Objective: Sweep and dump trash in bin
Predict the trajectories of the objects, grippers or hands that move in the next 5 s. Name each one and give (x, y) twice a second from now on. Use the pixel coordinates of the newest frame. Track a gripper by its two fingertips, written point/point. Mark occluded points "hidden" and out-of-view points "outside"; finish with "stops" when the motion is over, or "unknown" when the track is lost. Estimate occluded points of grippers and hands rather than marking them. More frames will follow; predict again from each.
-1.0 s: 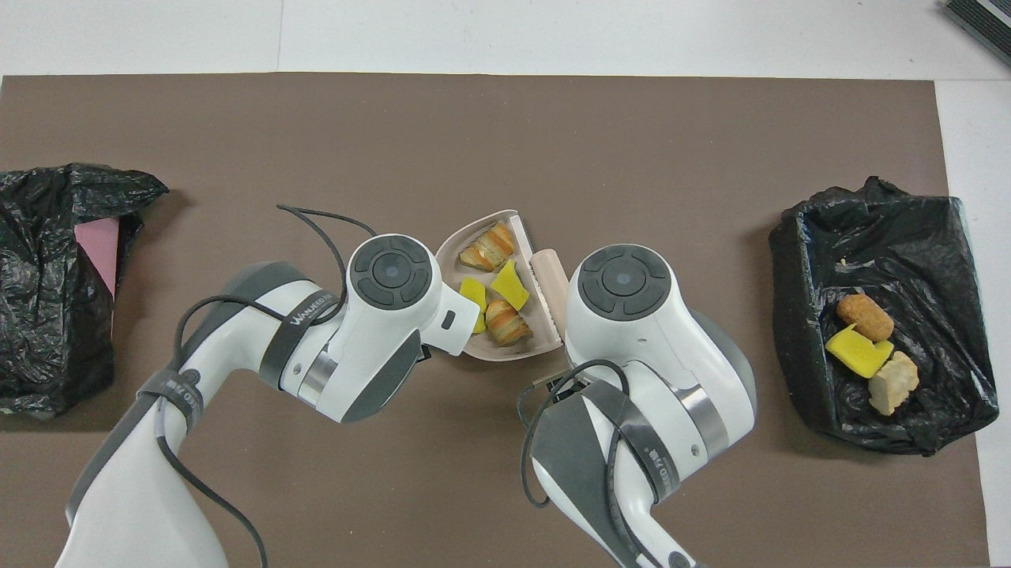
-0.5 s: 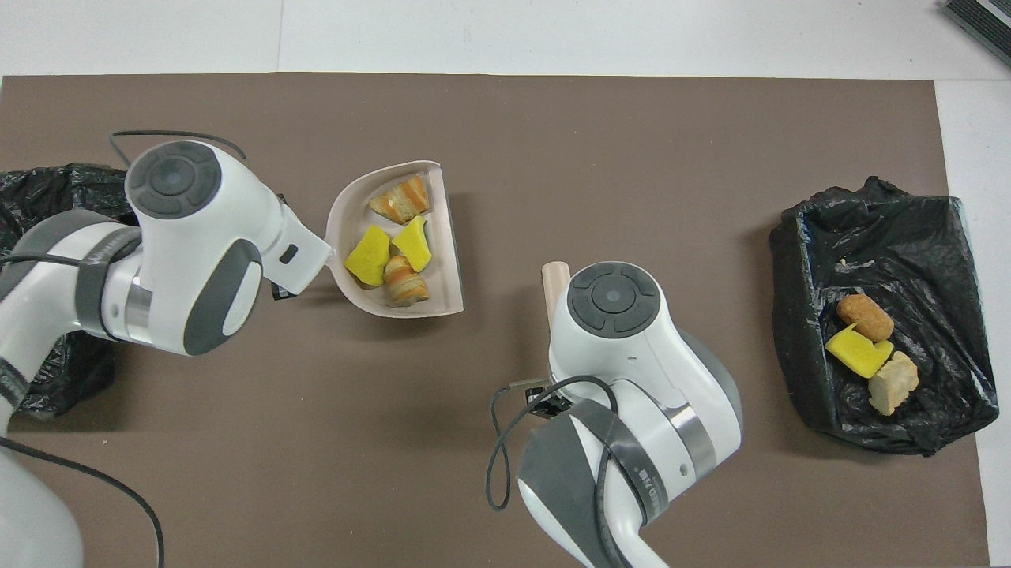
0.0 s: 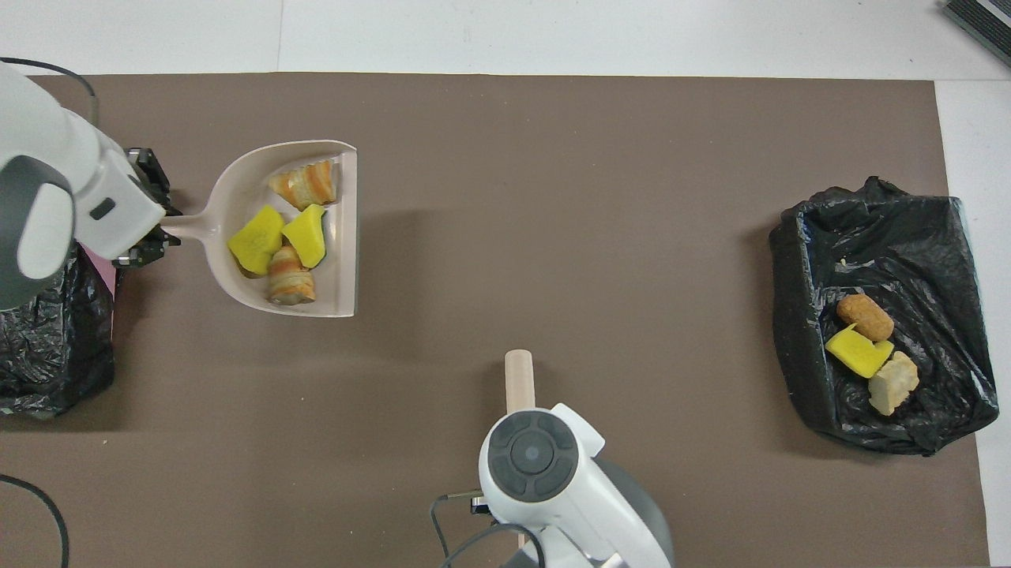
beige dustpan: (281, 229) (145, 255) (39, 281) (5, 246) hidden hidden hidden (128, 290) (235, 295) (365, 287) (460, 273)
beige hand brush: (523, 429) (503, 478) (504, 486) stops
striped bread piece: (305, 185) (180, 210) (66, 243) hidden (8, 235) (11, 238) (11, 238) hidden hidden (11, 238) (11, 238)
striped croissant piece: (289, 278) (150, 306) (25, 342) hidden hidden (41, 341) (41, 341) (41, 341) hidden (41, 341) (41, 341)
yellow sponge piece: (256, 240) (122, 262) (13, 290) hidden hidden hidden hidden hidden hidden hidden hidden
yellow sponge piece: (305, 235) (172, 263) (54, 298) hidden hidden (11, 292) (6, 289) hidden hidden (6, 289) (6, 289)
robot's left gripper: (165, 237)/(166, 214) (16, 255)/(22, 231) outside outside outside outside outside outside (130, 337)/(120, 314) (316, 366)/(296, 354) (441, 352)/(420, 347)
robot's right gripper: (535, 507)/(518, 508) (512, 545)/(496, 545) (515, 558)/(498, 558) (525, 559)/(499, 560) (517, 473)/(468, 466) (607, 338)/(549, 324) (691, 291)/(631, 279) (740, 264)/(672, 252) (820, 246)/(740, 241) (868, 249)/(782, 243) (892, 250)/(804, 242)

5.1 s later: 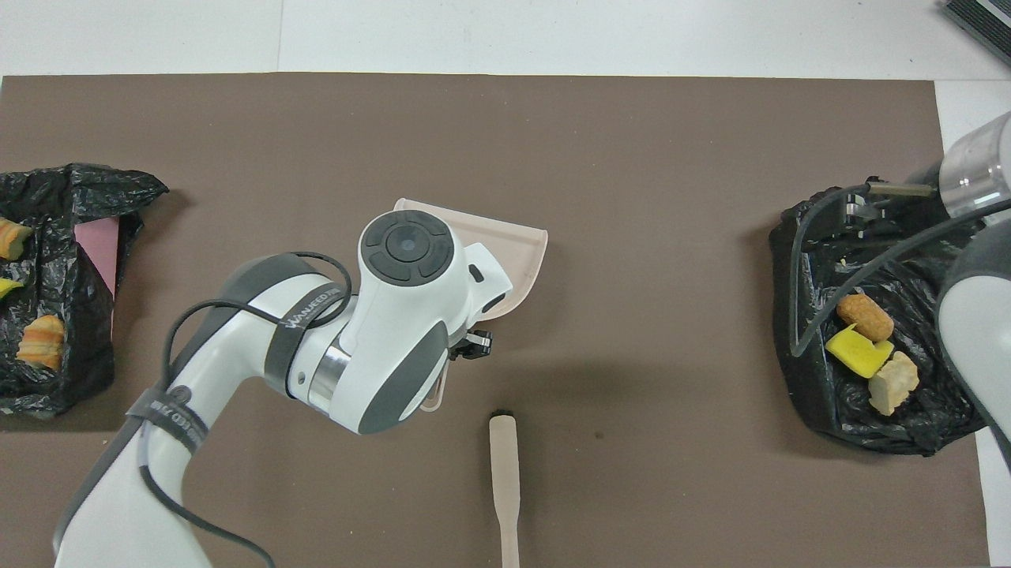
beige dustpan: (471, 271) (508, 265) stops
robot's left gripper: (452, 351)/(432, 347) (510, 333)/(490, 332) (502, 296)/(444, 298) (393, 233)/(331, 240) (287, 201)/(224, 200) (200, 196)/(133, 193) (146, 224)/(68, 223) (110, 241)/(27, 244) (95, 261)/(7, 263) (68, 283)/outside unknown
robot's right gripper: (898, 250)/(809, 241) (934, 267)/(839, 256) (951, 278)/(853, 267) (958, 286)/(859, 273) (968, 292)/(868, 279) stops

